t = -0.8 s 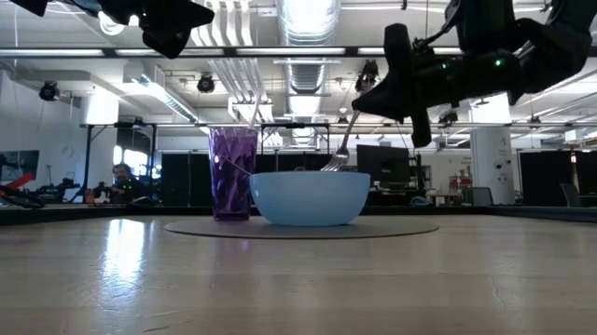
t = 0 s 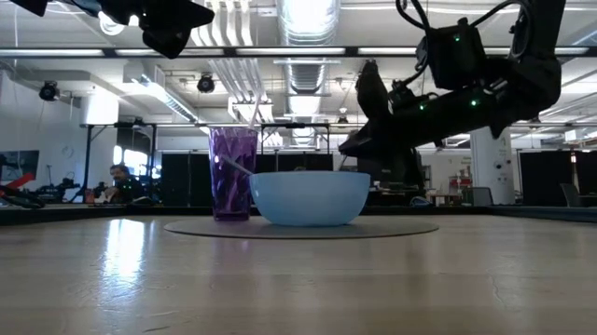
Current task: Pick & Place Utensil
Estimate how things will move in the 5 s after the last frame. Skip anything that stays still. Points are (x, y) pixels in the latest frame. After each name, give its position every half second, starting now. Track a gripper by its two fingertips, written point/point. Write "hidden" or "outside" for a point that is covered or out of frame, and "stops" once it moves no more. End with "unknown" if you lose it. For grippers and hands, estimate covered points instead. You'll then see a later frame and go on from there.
robot's left gripper: (210, 15)/outside (210, 15)/outside (210, 15)/outside (209, 16)/outside (207, 13)/outside outside (136, 7)/outside (117, 21)/(117, 20) (104, 22)/(104, 22) (106, 47)/(106, 47) (130, 69)/(130, 69)
robot's right gripper: (340, 153)/(340, 154) (345, 167)/(346, 167) (346, 172)/(352, 177) (343, 162)/(353, 172) (364, 161)/(377, 172) (380, 105)/(386, 123) outside/(421, 17) outside outside (490, 21)/(489, 22) (463, 48)/(463, 48)

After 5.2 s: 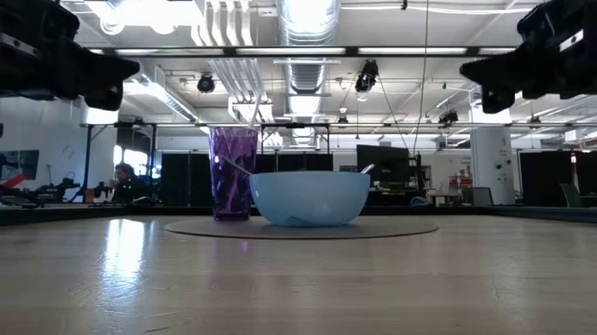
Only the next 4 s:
robot's right gripper: (461, 65)/(461, 65) (462, 93)/(462, 94) (463, 100)/(463, 100) stops

